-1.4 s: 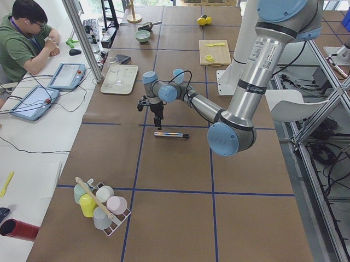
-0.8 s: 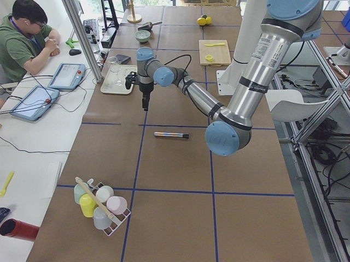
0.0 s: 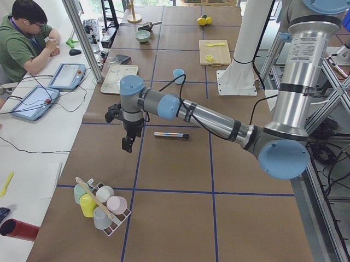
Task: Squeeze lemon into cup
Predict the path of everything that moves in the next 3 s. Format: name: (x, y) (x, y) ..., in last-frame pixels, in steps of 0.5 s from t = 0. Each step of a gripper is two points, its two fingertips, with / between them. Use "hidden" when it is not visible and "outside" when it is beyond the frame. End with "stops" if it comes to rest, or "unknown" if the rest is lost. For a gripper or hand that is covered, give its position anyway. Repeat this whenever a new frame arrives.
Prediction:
robot's left gripper: (130, 153)/(139, 139) (137, 200)/(146, 181) (142, 209)/(149, 189) (143, 205)/(149, 185) (143, 202)/(149, 182) stops

